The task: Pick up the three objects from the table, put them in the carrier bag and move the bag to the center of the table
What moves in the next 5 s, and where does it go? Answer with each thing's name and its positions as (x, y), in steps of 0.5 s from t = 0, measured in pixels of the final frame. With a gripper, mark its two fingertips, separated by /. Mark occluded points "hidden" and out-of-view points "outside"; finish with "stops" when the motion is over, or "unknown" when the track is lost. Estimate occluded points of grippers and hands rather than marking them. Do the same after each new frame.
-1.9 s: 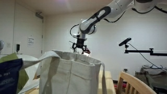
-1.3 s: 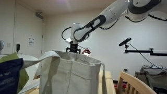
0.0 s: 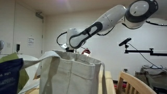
gripper: (64, 63)/(73, 64) (62, 69)/(71, 69) (62, 72)/(71, 72) (63, 73)/(71, 72) (64, 75)/(72, 74) (63, 72)/(68, 71) (57, 65)/(61, 64) (57, 59)/(61, 58) (64, 60)/(67, 59) (55, 62)/(59, 61) (58, 59)/(62, 58)

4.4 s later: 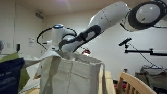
white tea box: hidden hidden hidden hidden hidden hidden hidden hidden hidden (53, 45) (48, 32)
gripper: (57, 62)/(61, 61) (57, 60)/(61, 59) (60, 59)/(64, 58) (60, 59)/(64, 58) (58, 61)/(63, 60) (59, 58)/(63, 58) (60, 55)/(64, 55) (60, 55)/(64, 55) (59, 56)/(63, 56) (51, 45)/(56, 46) (46, 25)/(52, 28)

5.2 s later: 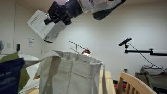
white tea box: (46, 26) (46, 27) (48, 29) (54, 31) (60, 33) (70, 44) (78, 54) (59, 30) (52, 15) (69, 42) (81, 57)
gripper: (45, 23)/(50, 26) (46, 23)/(51, 27) (43, 24)/(49, 28) (47, 26)/(53, 30) (61, 31)/(64, 33) (73, 45)/(76, 46) (79, 52)/(81, 52) (62, 25)/(67, 31) (52, 6)/(58, 17) (71, 37)/(74, 41) (82, 54)/(84, 54)

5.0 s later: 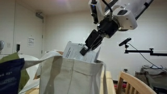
beige canvas tote bag: (71, 75) (75, 75) (75, 75) (75, 75) stops
gripper: (82, 54)/(84, 54) (88, 64)/(91, 63) (90, 64)/(92, 61) (86, 45)/(87, 45) (90, 34)/(90, 37) (93, 39)/(94, 42) (95, 45)/(98, 47) (95, 48)/(99, 50) (103, 65)/(104, 62) (106, 75)/(105, 70) (103, 75)/(103, 70)

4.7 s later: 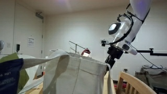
white tea box: hidden hidden hidden (63, 77) hidden hidden (68, 82) hidden hidden hidden hidden
beige canvas tote bag: (75, 75) (73, 75) (65, 75) (61, 75) (64, 75) (65, 75) (63, 75) (67, 75) (69, 75) (86, 74) (90, 74)
gripper: (103, 75)/(103, 70) (100, 74)/(100, 69) (80, 63)/(81, 58) (75, 64)/(75, 59) (78, 71)/(77, 69) (77, 70)/(77, 70) (83, 67)/(83, 66) (86, 58)/(86, 58) (89, 44)/(89, 44) (99, 42)/(99, 42) (99, 42)/(99, 42)

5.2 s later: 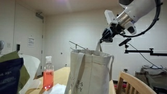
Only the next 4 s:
beige canvas tote bag: (90, 74) (97, 74) (98, 74) stops
gripper: (100, 43)/(100, 42) (106, 45)/(105, 45) (108, 49)/(108, 49) (103, 46)/(103, 45) (103, 46)/(102, 40) (103, 46)/(103, 38) (108, 52)/(106, 43) (116, 59)/(111, 51) (116, 60)/(111, 51)

